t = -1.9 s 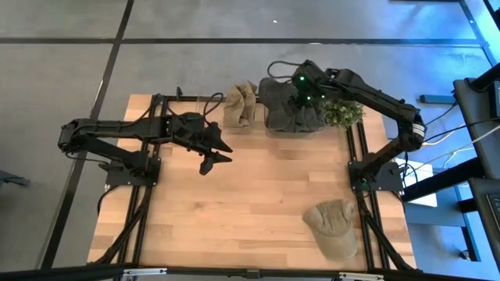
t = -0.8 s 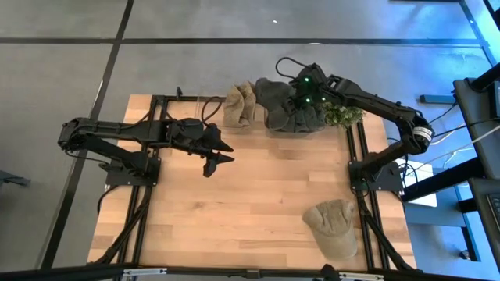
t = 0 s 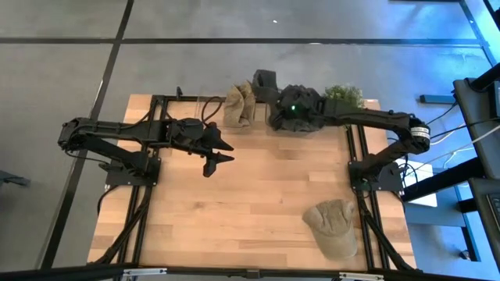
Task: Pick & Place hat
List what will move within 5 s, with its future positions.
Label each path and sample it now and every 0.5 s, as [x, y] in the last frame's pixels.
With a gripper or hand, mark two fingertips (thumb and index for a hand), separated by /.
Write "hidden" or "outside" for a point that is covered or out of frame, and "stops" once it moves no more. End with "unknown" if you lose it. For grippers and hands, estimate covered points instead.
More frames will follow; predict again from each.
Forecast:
dark green cap: [269, 92] [270, 101] [271, 104] stops
tan cap: [332, 228] [332, 228] [332, 228] [332, 228] [332, 228] [332, 228] [332, 228] [330, 227] [327, 227] [305, 211] [271, 183]
robot's left gripper: [234, 150]/[234, 158] [234, 150]/[234, 159] [234, 150]/[234, 159] [234, 150]/[234, 158] [234, 147]/[234, 156] [234, 147]/[234, 156] [234, 147]/[234, 156] [234, 146]/[235, 154] [234, 144]/[235, 153] [230, 137]/[232, 145] [228, 127]/[231, 136]
robot's right gripper: [278, 106]/[278, 105] [272, 118]/[273, 118] [269, 125]/[275, 122] [276, 109]/[285, 101] [298, 159]/[302, 149] [324, 198]/[326, 187] [331, 207]/[331, 197] [327, 207]/[328, 198] [325, 206]/[325, 204] [306, 189]/[306, 187] [282, 148]/[282, 146]

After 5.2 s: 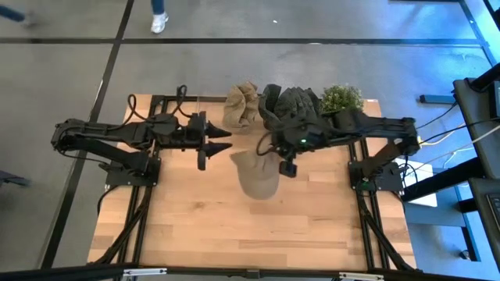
tan cap: [257, 173] [246, 167] [235, 161] [237, 169] [239, 168] [240, 164] [233, 162] [225, 132] [227, 115] [224, 106] [228, 103]
operator's hand: outside outside outside outside outside outside outside outside outside [156, 264]/[170, 274] [162, 249]/[173, 258]
robot's left gripper: [232, 134]/[232, 144] [233, 139]/[233, 148] [238, 146]/[238, 154] [246, 148]/[246, 158] [247, 149]/[247, 155] [247, 154]/[247, 156] [236, 156]/[236, 156] [226, 125]/[226, 125] [220, 100]/[220, 100] [214, 84]/[214, 85] [218, 82]/[217, 82]
robot's right gripper: [270, 149]/[270, 147] [251, 154]/[251, 152] [247, 155]/[247, 153] [246, 155]/[246, 153] [248, 156]/[249, 154] [249, 156]/[249, 154] [255, 154]/[255, 143] [283, 122]/[288, 109] [285, 116]/[291, 103] [283, 105]/[291, 93] [282, 105]/[291, 94]

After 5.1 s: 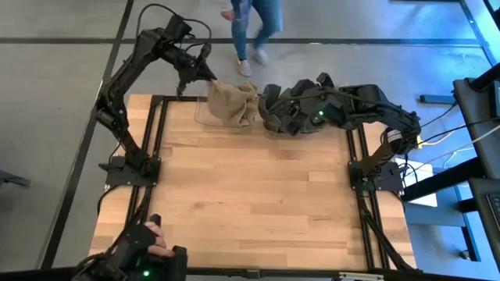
tan cap: [229, 102] [226, 105] [222, 109] [221, 109] [223, 110] [223, 109] [222, 110] [220, 109] stops
operator's hand: [164, 245]/[174, 254] [172, 243]/[181, 253] [180, 242]/[188, 252] [188, 240]/[197, 250] [194, 242]/[202, 252] [196, 241]/[202, 251] [191, 249]/[198, 257] [184, 259]/[191, 269] outside outside outside
bystander's left hand: [233, 16]/[230, 21] [250, 21]/[247, 26] [267, 26]/[264, 31] [270, 25]/[267, 30] [269, 25]/[266, 30] [268, 27]/[265, 32] stops
robot's left gripper: [216, 81]/[216, 81] [208, 84]/[208, 84] [215, 94]/[215, 94] [222, 93]/[222, 93] [226, 95]/[226, 95] [229, 94]/[228, 95] [228, 98]/[226, 100] [225, 93]/[219, 99] [232, 108]/[225, 114] [205, 147]/[194, 151] [202, 217]/[191, 219]
robot's right gripper: [283, 103]/[292, 92] [287, 90]/[297, 81] [288, 86]/[299, 77] [288, 86]/[299, 77] [288, 87]/[299, 77] [289, 87]/[299, 78] [289, 87]/[299, 78] [290, 88]/[299, 78] [291, 92]/[300, 82] [288, 147]/[292, 135] [279, 170]/[279, 156]

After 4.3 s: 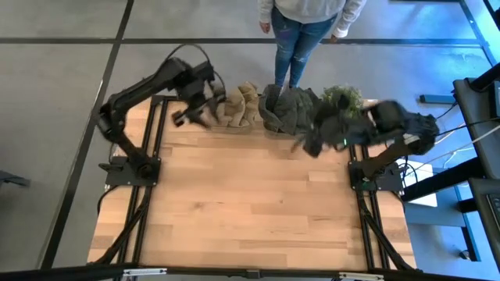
robot's left gripper: [220, 123]/[212, 128] [193, 194]/[182, 195] [250, 146]/[249, 158] [219, 149]/[218, 159] [200, 143]/[200, 152] [193, 143]/[193, 151] [196, 147]/[196, 154] stops
robot's right gripper: [299, 121]/[307, 109] [277, 173]/[277, 160] [279, 167]/[280, 153] [317, 156]/[315, 144] [324, 155]/[324, 144] [323, 161]/[322, 151] [316, 164]/[315, 154] stops

